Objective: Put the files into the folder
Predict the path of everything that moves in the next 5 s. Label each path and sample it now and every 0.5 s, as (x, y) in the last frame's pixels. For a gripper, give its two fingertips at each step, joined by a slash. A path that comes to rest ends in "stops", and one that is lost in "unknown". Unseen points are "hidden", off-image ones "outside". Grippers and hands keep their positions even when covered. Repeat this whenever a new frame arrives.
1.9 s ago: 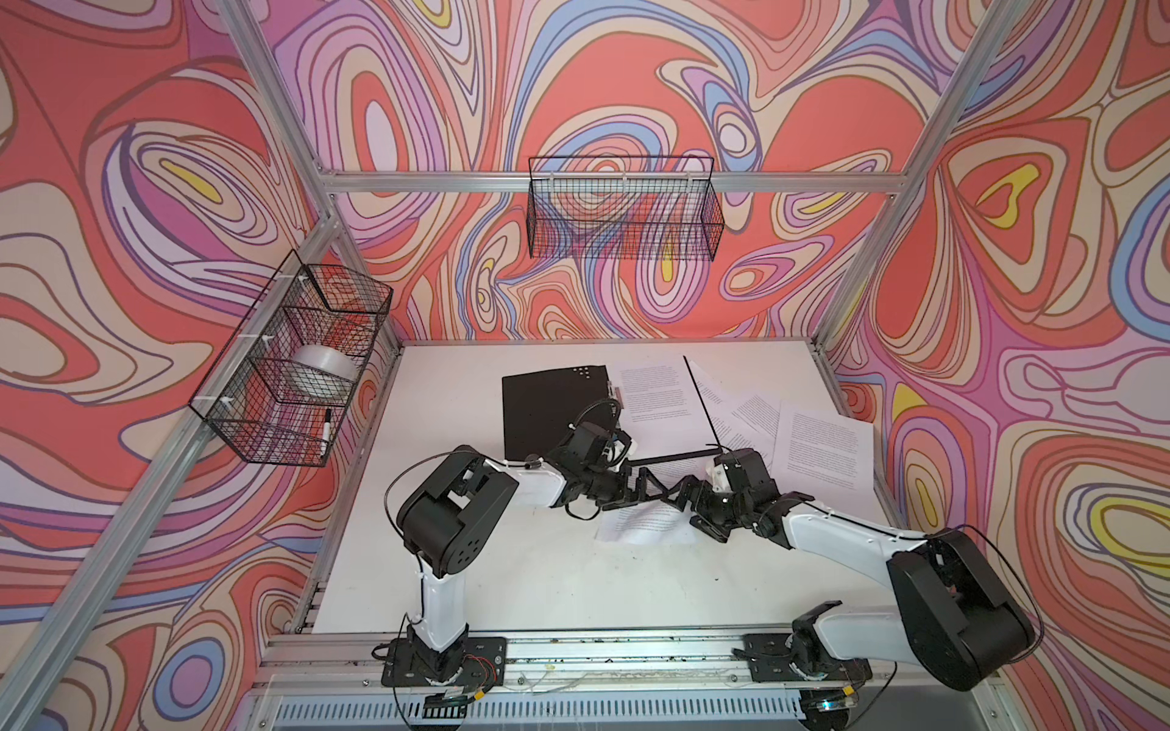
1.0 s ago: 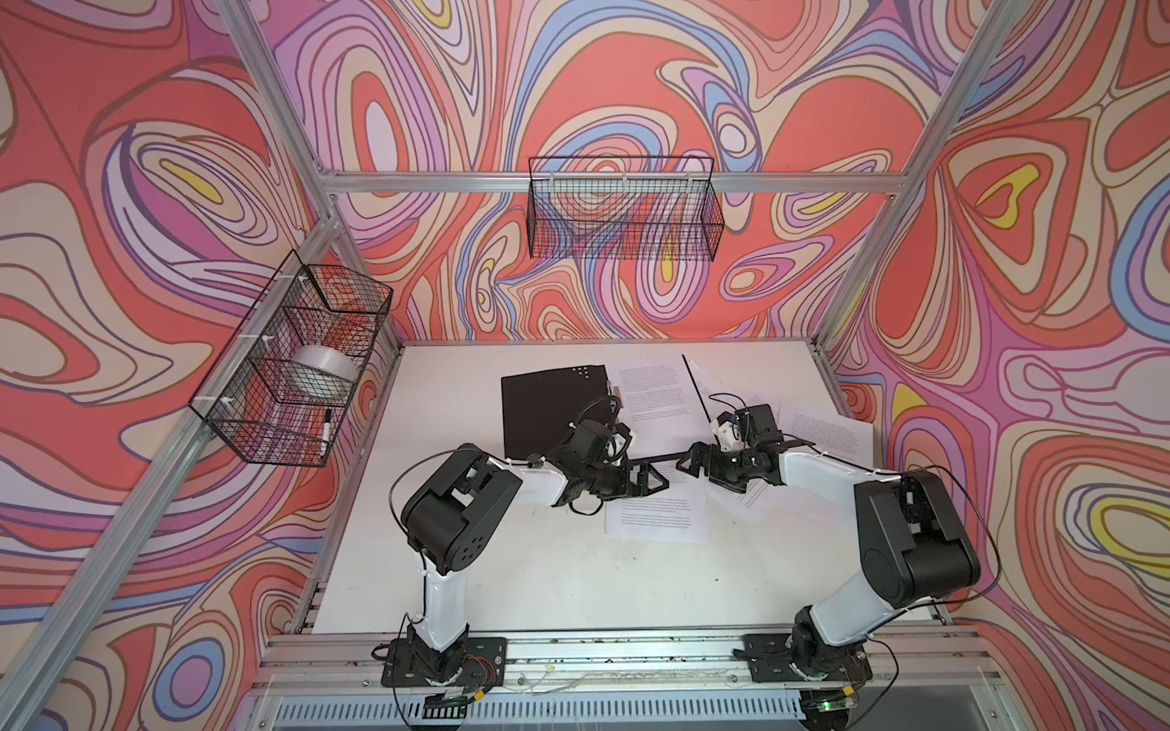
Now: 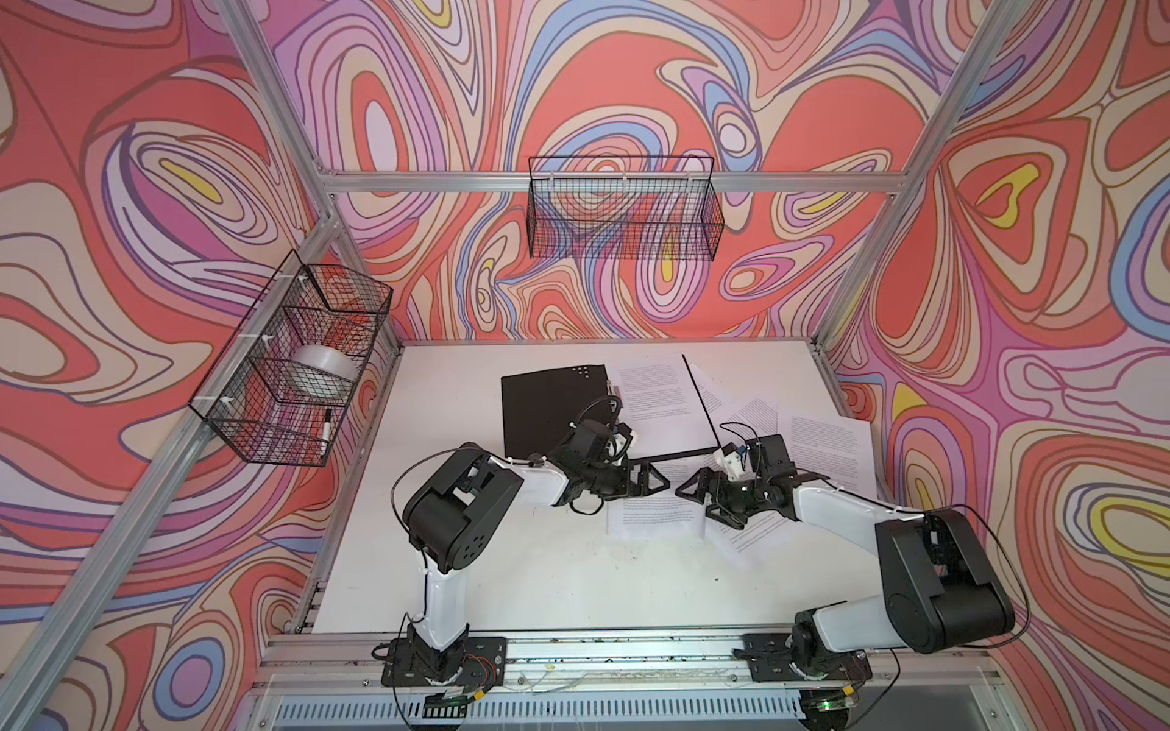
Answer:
printed paper sheet: (658, 497) (658, 497) (658, 497) (656, 506) (654, 501) (658, 491) (655, 452) (655, 416) (662, 420) (663, 415) (661, 409)
robot's left gripper: (637, 495)/(666, 491) (638, 495)/(667, 491) (638, 495)/(667, 491) (635, 501)/(666, 497) (616, 478)/(652, 471) (571, 457)/(610, 449) (562, 430)/(601, 421) (545, 430)/(585, 423) (551, 450)/(589, 444) (559, 448)/(594, 441) (562, 448)/(596, 441)
robot's right gripper: (676, 493)/(703, 513) (680, 466)/(704, 486) (683, 474)/(694, 484) (691, 495)/(692, 495) (696, 496)/(696, 497) (701, 500)/(701, 500) (703, 441)/(703, 442) (689, 389)/(690, 389) (696, 407)/(696, 408) stops

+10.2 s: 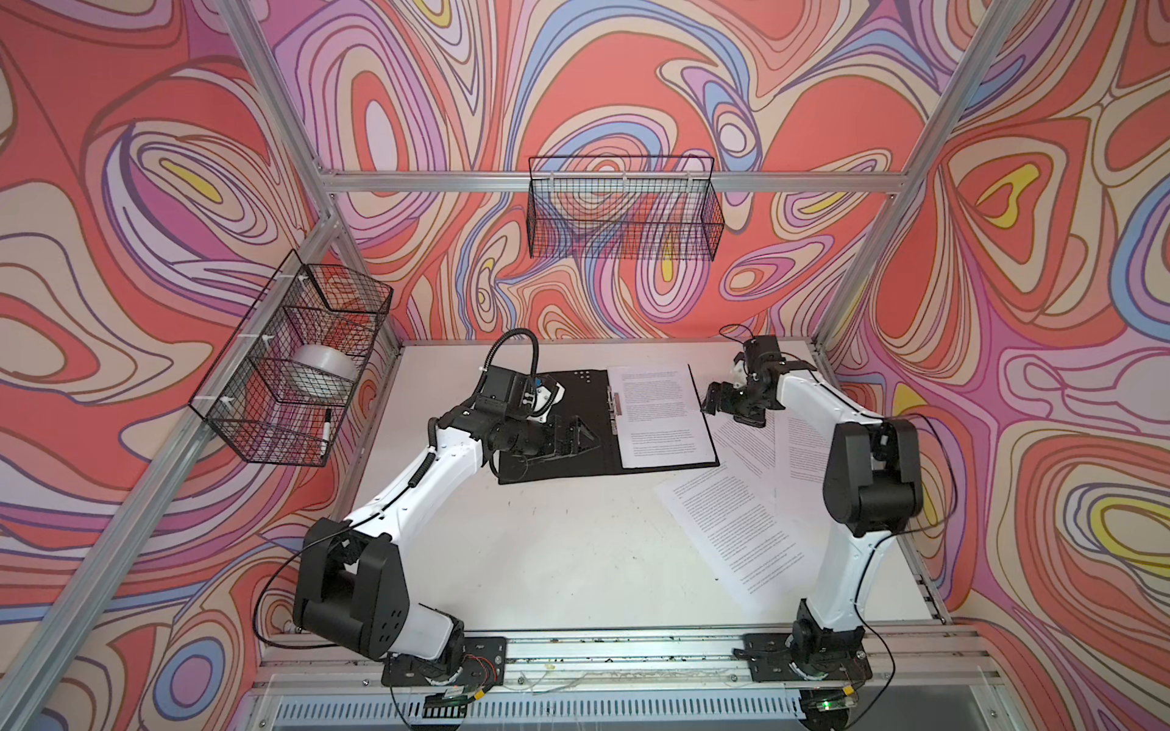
printed paper sheet: (735, 530) (735, 530) (735, 530) (720, 529) (664, 526) (648, 520) (649, 520) (651, 520) (655, 518) stops
robot's left gripper: (564, 451)/(598, 443) (564, 450)/(598, 443) (603, 473)/(635, 467) (652, 516)/(687, 507) (616, 487)/(648, 468) (599, 501)/(635, 483) (605, 529)/(641, 516) (610, 542)/(646, 531) (620, 546)/(655, 534) stops
robot's right gripper: (703, 409)/(736, 419) (758, 455)/(795, 482) (748, 505)/(784, 539) (718, 516)/(753, 546) (627, 497)/(658, 521) (640, 486)/(674, 504) (674, 536)/(713, 555) (671, 507)/(707, 529) (660, 484)/(691, 505) (662, 507)/(689, 531) (670, 477)/(690, 499)

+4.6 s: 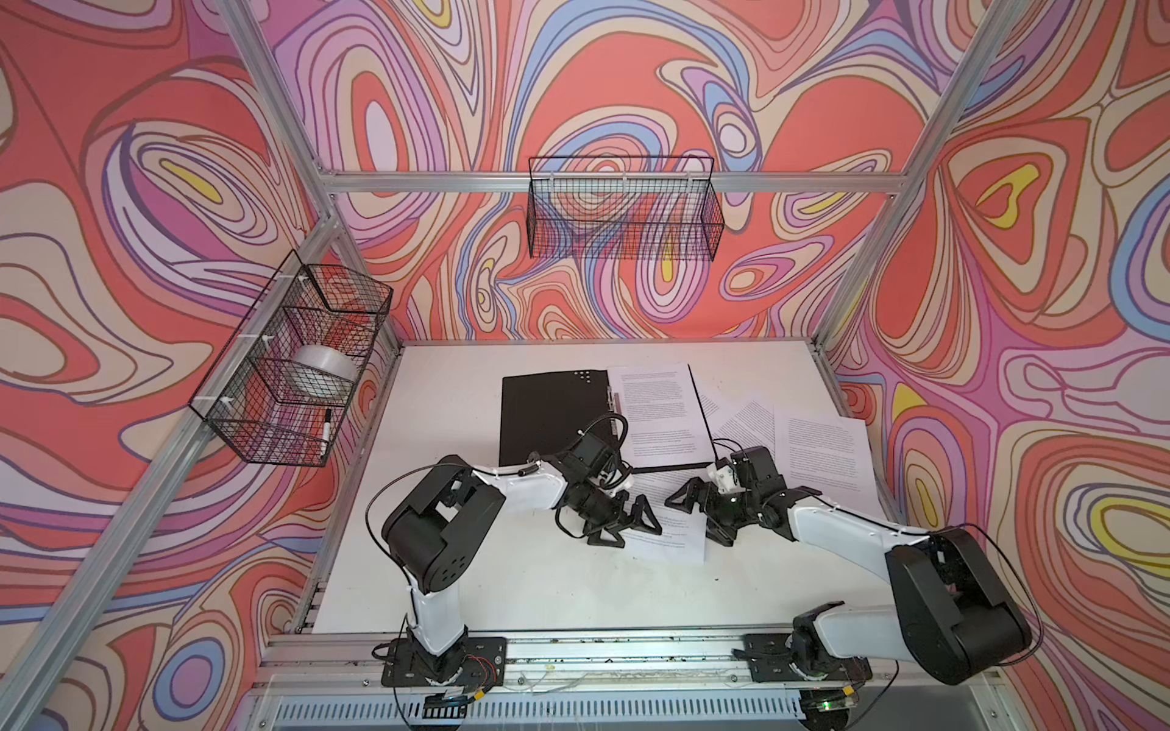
printed paper sheet: (662, 517) (660, 511) (659, 508) (661, 514) (662, 522) (671, 501) (684, 446) (689, 425) (686, 416) (676, 412) (671, 410)
robot's left gripper: (624, 546)/(659, 534) (624, 546)/(658, 535) (624, 546)/(658, 535) (624, 545)/(659, 535) (630, 504)/(668, 503) (608, 444)/(642, 438) (601, 415)/(634, 409) (594, 410)/(628, 408) (585, 431)/(620, 433) (587, 437)/(620, 441) (590, 439)/(622, 441)
robot's right gripper: (667, 502)/(694, 528) (672, 478)/(689, 497) (682, 489)/(689, 497) (690, 502)/(690, 502) (697, 515)/(698, 516) (710, 499)/(711, 500) (716, 458)/(717, 458) (716, 415)/(716, 415) (705, 392)/(705, 393) (706, 382)/(706, 382) (699, 391)/(699, 391)

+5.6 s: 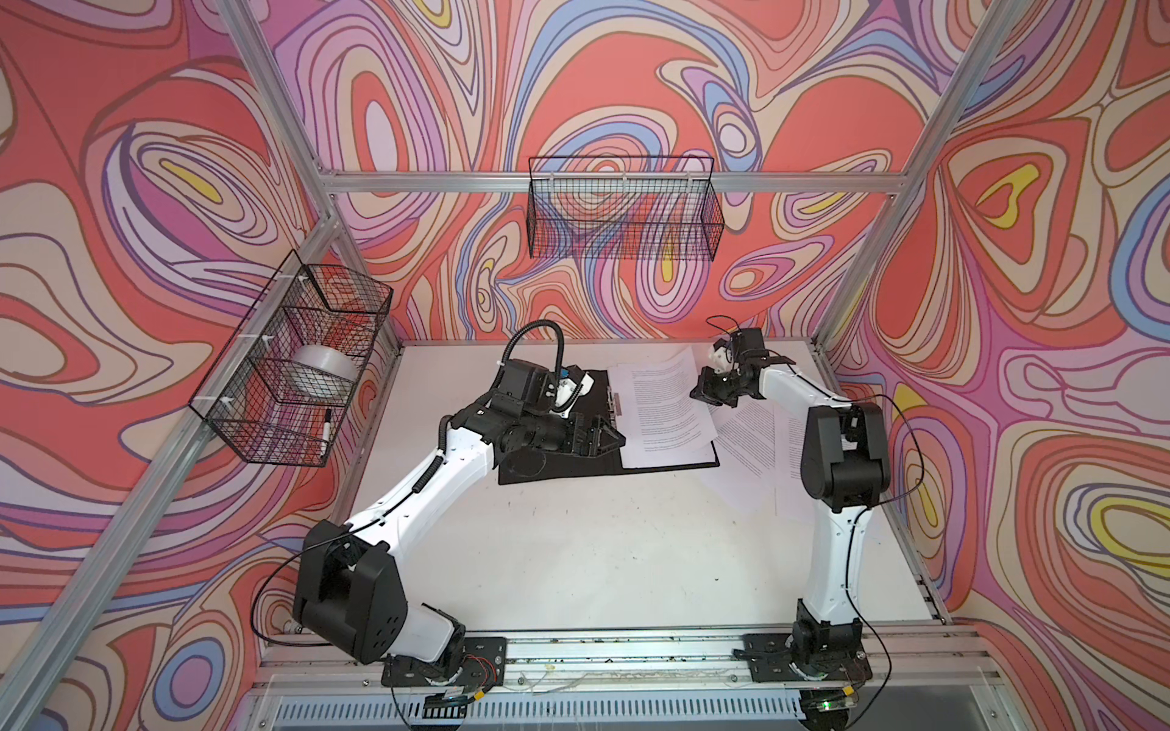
robot's right gripper: (691, 394)/(691, 394) (683, 398)/(683, 399) (682, 401)/(682, 401) (683, 402)/(683, 402) (685, 402)/(685, 403) (687, 402)/(688, 403) (685, 405)/(685, 405) (685, 405)/(685, 405) (685, 404)/(701, 409) (650, 387)/(670, 390) (620, 406)/(634, 408)

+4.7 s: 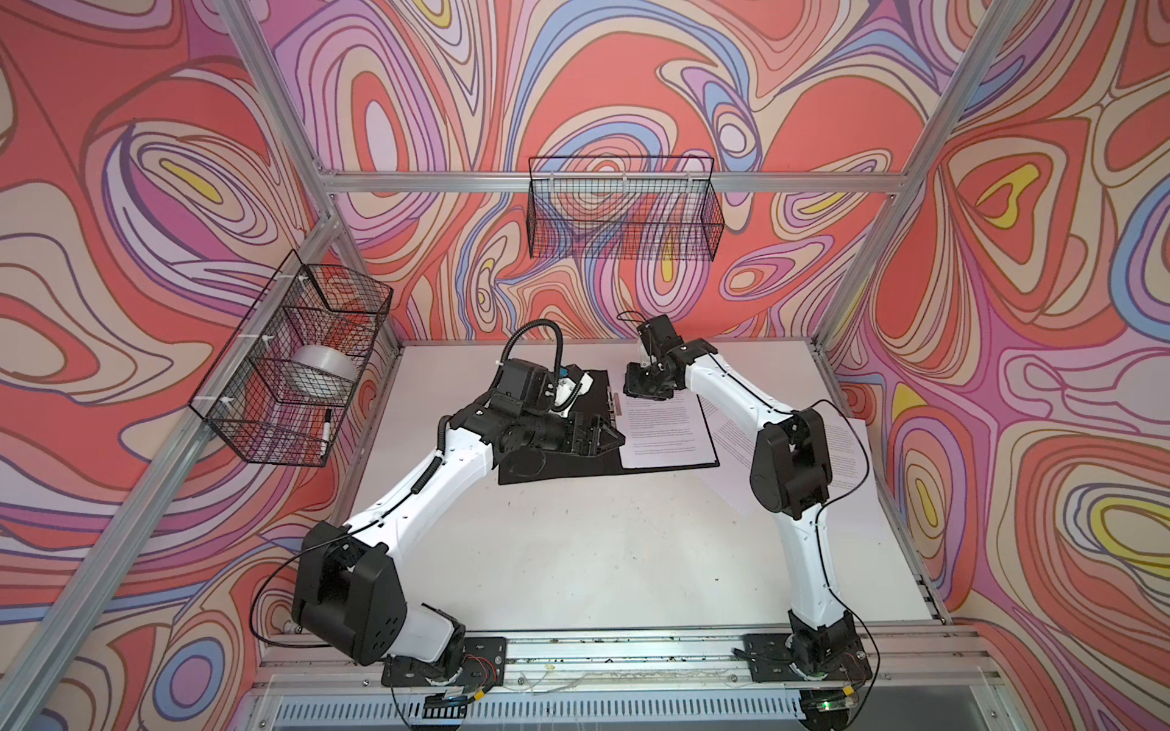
open black folder: (607, 422) (607, 422) (607, 422) (605, 423) (597, 434) (579, 458) (561, 471) stops
printed paper sheet: (662, 415) (662, 415) (662, 415) (660, 417) (653, 431) (638, 456) (621, 473) stops
robot's left gripper: (591, 440)/(622, 440) (591, 440)/(622, 440) (590, 439)/(621, 440) (589, 439)/(620, 438) (588, 436)/(619, 435) (588, 436)/(619, 435) (589, 437)/(619, 435) (589, 435)/(620, 434) (588, 430)/(617, 432) (657, 471)/(691, 472) (674, 475)/(709, 475)
robot's right gripper: (626, 389)/(641, 392) (616, 405)/(629, 408) (612, 404)/(622, 406) (614, 405)/(617, 406) (612, 416)/(615, 417) (587, 444)/(590, 445) (572, 455)/(576, 456) (565, 449)/(587, 455) (684, 394)/(721, 414) (782, 451)/(814, 485) (771, 447)/(796, 479)

